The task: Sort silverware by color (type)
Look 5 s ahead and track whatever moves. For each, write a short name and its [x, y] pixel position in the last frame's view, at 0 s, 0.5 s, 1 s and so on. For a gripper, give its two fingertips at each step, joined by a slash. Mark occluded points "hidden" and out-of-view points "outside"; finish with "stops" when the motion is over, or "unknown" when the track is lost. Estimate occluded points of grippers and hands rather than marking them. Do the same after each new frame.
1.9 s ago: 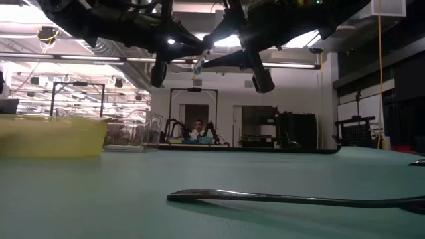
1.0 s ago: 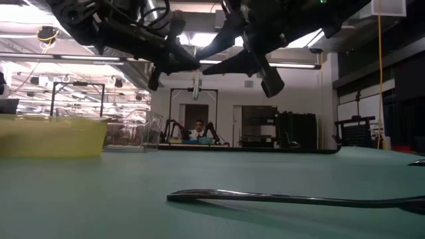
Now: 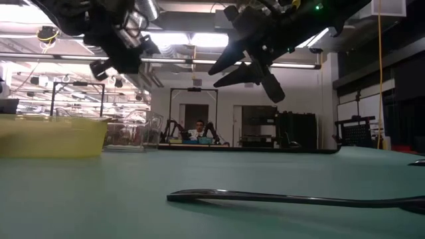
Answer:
silver utensil with pale handle: [141, 88] [135, 110] [129, 128] [127, 133] [125, 135] [123, 136] [122, 141] [124, 145] stops
robot's left gripper: [137, 72]/[138, 71] [123, 101]/[124, 100] [121, 118]/[121, 118] [120, 124]/[121, 123] [117, 125]/[118, 124] [116, 125]/[119, 124] [115, 128]/[121, 125] [117, 114]/[124, 111] [137, 87]/[143, 85] [157, 81]/[162, 78] [166, 74]/[169, 70]
robot's right gripper: [215, 85]/[210, 75] [215, 86]/[211, 76] [215, 87]/[211, 77] [215, 87]/[211, 77] [215, 87]/[211, 77] [215, 87]/[211, 77] [215, 87]/[211, 77] [220, 85]/[217, 76] [229, 81]/[229, 73] [229, 81]/[231, 74] [239, 106]/[239, 100]

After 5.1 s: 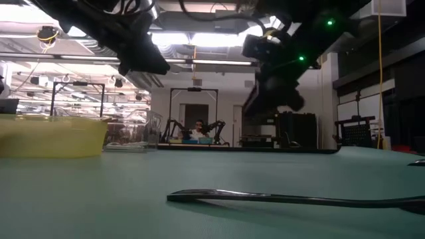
black spoon: [414, 206] [414, 206] [414, 206] [414, 206] [414, 206] [414, 206] [400, 188] [368, 162] [315, 130] [263, 98] [227, 71]
robot's left gripper: [167, 73]/[169, 69] [166, 74]/[168, 71] [165, 76]/[167, 72] [164, 76]/[167, 73] [164, 77]/[166, 73] [164, 77]/[166, 74] [164, 77]/[166, 74] [164, 77]/[166, 74] [164, 77]/[166, 74] [164, 77]/[167, 73] [173, 58]/[174, 54]
robot's right gripper: [243, 115]/[243, 110] [292, 114]/[286, 113] [409, 100]/[383, 106] outside outside outside outside [422, 146]/[422, 146] [329, 83]/[329, 83] [247, 81]/[247, 81] [203, 57]/[203, 57]

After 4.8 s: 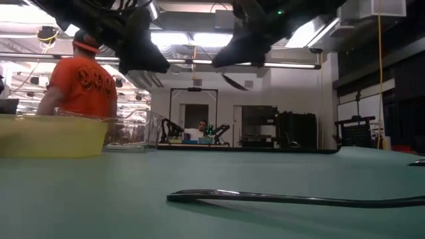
black spoon: [232, 79] [221, 59] [209, 39] [200, 23] [199, 23] [198, 24] [197, 24] [196, 26] [196, 28] stops
robot's left gripper: [167, 72]/[169, 67] [179, 35]/[178, 29] outside outside outside outside outside outside outside outside outside
robot's right gripper: [214, 65]/[214, 65] [194, 28]/[194, 28] outside outside outside outside [190, 1]/[190, 1] [190, 2]/[190, 2] [190, 10]/[190, 10] stops

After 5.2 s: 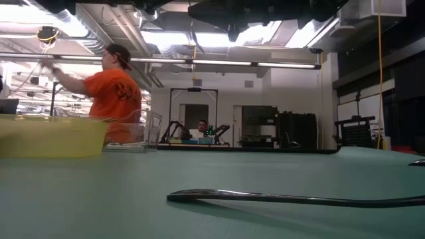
black spoon: [195, 30] [195, 30] [195, 30] [194, 30] [192, 32] [178, 40] [98, 40] hidden hidden hidden hidden
robot's left gripper: outside outside outside outside outside [183, 4]/[183, 3] outside outside outside outside outside
robot's right gripper: [190, 13]/[190, 13] [190, 13]/[190, 13] [190, 13]/[190, 13] [190, 10]/[191, 16] [195, 31]/[196, 36] [210, 63]/[210, 67] [222, 79]/[221, 82] stops

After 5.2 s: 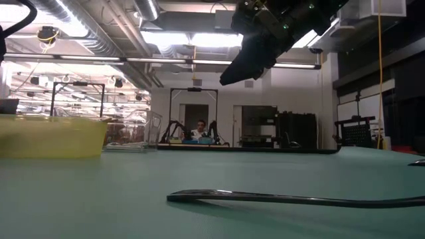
robot's left gripper: outside outside outside outside outside outside [148, 26]/[144, 13] [169, 49]/[168, 41] stops
robot's right gripper: [222, 79]/[222, 82] [222, 79]/[222, 83] [222, 79]/[222, 83] [222, 79]/[221, 82] [222, 79]/[222, 83] [232, 88]/[231, 91] [273, 105]/[271, 111] [333, 85]/[329, 93] [411, 93]/[412, 96] outside outside

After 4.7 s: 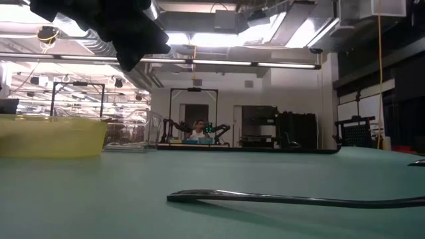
silver spoon with pale handle: [418, 163] [418, 163] [416, 163] [414, 163] [409, 164] [396, 165] [366, 165] [322, 164] [280, 162] [257, 161] [253, 161]
robot's left gripper: [169, 49]/[168, 41] [169, 49]/[168, 41] [169, 49]/[168, 41] [169, 49]/[168, 41] [169, 49]/[168, 41] [169, 49]/[168, 41] [171, 52]/[170, 44] [172, 53]/[172, 46] [184, 62]/[184, 57] [193, 84]/[195, 80] [194, 94]/[195, 90]
robot's right gripper: outside outside outside outside outside outside [404, 171]/[404, 171] [338, 169]/[338, 169] [299, 166]/[299, 166] [275, 164]/[275, 164] [272, 164]/[271, 162]

